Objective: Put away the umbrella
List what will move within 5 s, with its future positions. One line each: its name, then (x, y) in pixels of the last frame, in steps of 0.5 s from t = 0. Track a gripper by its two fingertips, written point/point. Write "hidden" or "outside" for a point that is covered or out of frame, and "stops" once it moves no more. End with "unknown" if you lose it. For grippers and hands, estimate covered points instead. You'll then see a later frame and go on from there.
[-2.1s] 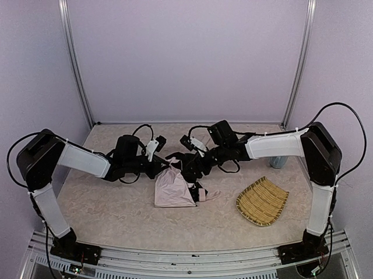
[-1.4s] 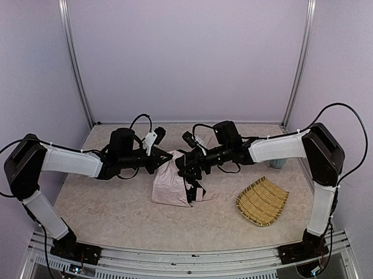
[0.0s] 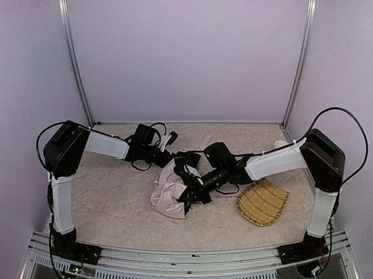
pink and black folding umbrella: (177, 186) (178, 186) (178, 185) (178, 184) (178, 189) (179, 182) (180, 182) (181, 183) (184, 186) (187, 186) (189, 186)
robot's left gripper: (174, 160)/(184, 164) (181, 172)/(186, 176) (173, 169)/(180, 172) (148, 152)/(160, 155) (169, 166)/(175, 169) (172, 170)/(177, 172) (152, 161)/(164, 163) (173, 160)/(185, 181) (174, 180)/(179, 202) (180, 188)/(183, 200) (183, 190)/(186, 198)
robot's right gripper: (178, 200)/(178, 200) (176, 165)/(176, 165) (180, 175)/(180, 175) (181, 181)/(181, 181) (177, 176)/(177, 176) (178, 167)/(178, 167) (180, 173)/(180, 173) (180, 175)/(180, 175) (181, 179)/(181, 179) (196, 176)/(199, 175) (207, 170)/(211, 160)

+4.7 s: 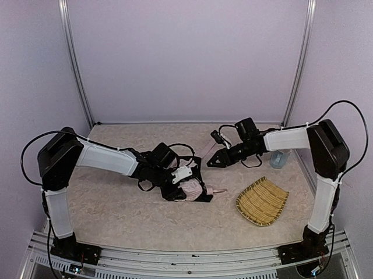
pink and black folding umbrella: (188, 186) (189, 186) (191, 185) (190, 186) (190, 188) (188, 192) (190, 197) (193, 199) (197, 197) stops
robot's left gripper: (181, 189)/(184, 200) (184, 190)/(186, 196) (185, 194)/(187, 199) (185, 192)/(187, 199) (165, 174)/(171, 184) (158, 169)/(165, 191) (172, 184)/(175, 210) (180, 196)/(181, 210) (187, 199)/(187, 207) stops
robot's right gripper: (208, 165)/(212, 163) (197, 199)/(198, 178) (195, 199)/(192, 176) (193, 196)/(191, 186) (190, 199)/(189, 192) (187, 202)/(187, 197) (188, 210)/(188, 207) (190, 208)/(189, 205) (201, 194)/(202, 189) (211, 186)/(214, 174) (193, 194)/(195, 185)

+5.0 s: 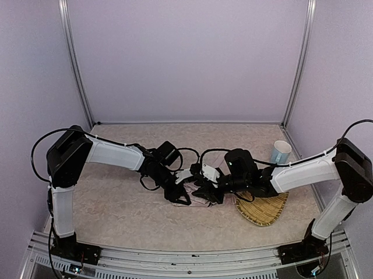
robot's left gripper: (188, 200)/(189, 205) (188, 200)/(189, 205) (189, 200)/(190, 205) (188, 200)/(189, 205) (188, 200)/(189, 205) (187, 201)/(188, 206) (185, 198)/(187, 205) (161, 172)/(166, 190) (173, 188)/(176, 211) (180, 193)/(180, 212) (184, 200)/(184, 209)
robot's right gripper: (193, 194)/(195, 185) (204, 177)/(204, 177) (202, 181)/(202, 181) (216, 174)/(220, 172) (210, 192)/(213, 177) (201, 207)/(201, 184) (198, 205)/(197, 196) (194, 208)/(194, 202) (193, 208)/(193, 205) (192, 210)/(192, 207) (199, 202)/(200, 197)

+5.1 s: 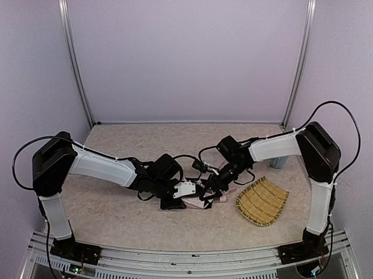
robot's left gripper: (184, 201)/(184, 209) (186, 202)/(186, 207) (188, 205)/(188, 209) (188, 204)/(188, 210) (170, 192)/(174, 208) (169, 181)/(172, 207) (178, 187)/(180, 211) (185, 189)/(185, 207) (187, 197)/(187, 205) (188, 200)/(189, 207) (189, 204)/(190, 209)
robot's right gripper: (201, 198)/(203, 192) (211, 192)/(214, 177) (199, 207)/(199, 187) (197, 205)/(195, 195) (193, 208)/(192, 198) (193, 208)/(193, 201) (192, 205)/(192, 200) (192, 204)/(192, 200) (196, 202)/(198, 193) (212, 190)/(217, 173) (202, 206)/(201, 186)

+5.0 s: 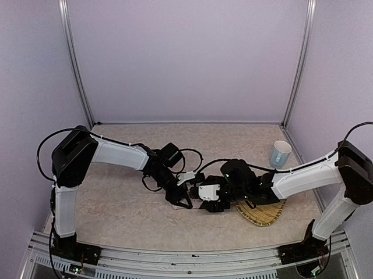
pink and black folding umbrella: (200, 198) (200, 200) (199, 202) (200, 204) (200, 205) (198, 209) (196, 208) (191, 201) (178, 164) (172, 137) (174, 133)
robot's left gripper: (189, 204)/(190, 209) (188, 206)/(189, 210) (175, 193)/(179, 207) (136, 146)/(151, 164) (168, 187)/(174, 212) (188, 195)/(188, 216) (189, 204)/(188, 211) (185, 199)/(184, 207) (163, 164)/(168, 171) (157, 138)/(162, 146) (161, 135)/(166, 143)
robot's right gripper: (202, 206)/(201, 185) (199, 207)/(197, 196) (196, 208)/(195, 201) (197, 211)/(196, 204) (197, 213)/(196, 208) (196, 214)/(196, 211) (196, 211)/(196, 207) (205, 171)/(208, 163) (213, 164)/(217, 154) (206, 163)/(208, 151) (192, 179)/(193, 166)

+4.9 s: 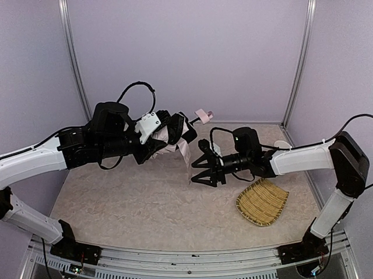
pink and black folding umbrella: (174, 133) (175, 135) (171, 131) (173, 134) (171, 136) (182, 166) (191, 181) (193, 186) (192, 185) (189, 177) (188, 168)
robot's left gripper: (161, 135)/(166, 143) (161, 137)/(166, 145) (158, 134)/(162, 142) (160, 136)/(164, 144) (157, 135)/(162, 142) (169, 167)/(172, 173) (185, 188)/(186, 195) (186, 188)/(186, 197) (180, 177)/(180, 188) (176, 174)/(176, 183) (177, 168)/(178, 176)
robot's right gripper: (193, 179)/(193, 165) (193, 178)/(192, 169) (192, 182)/(192, 182) (192, 190)/(190, 183) (185, 193)/(185, 193) (194, 163)/(194, 163) (203, 126)/(203, 126) (207, 125)/(207, 125) (204, 128)/(204, 128) (215, 159)/(218, 154) (216, 173)/(216, 164)

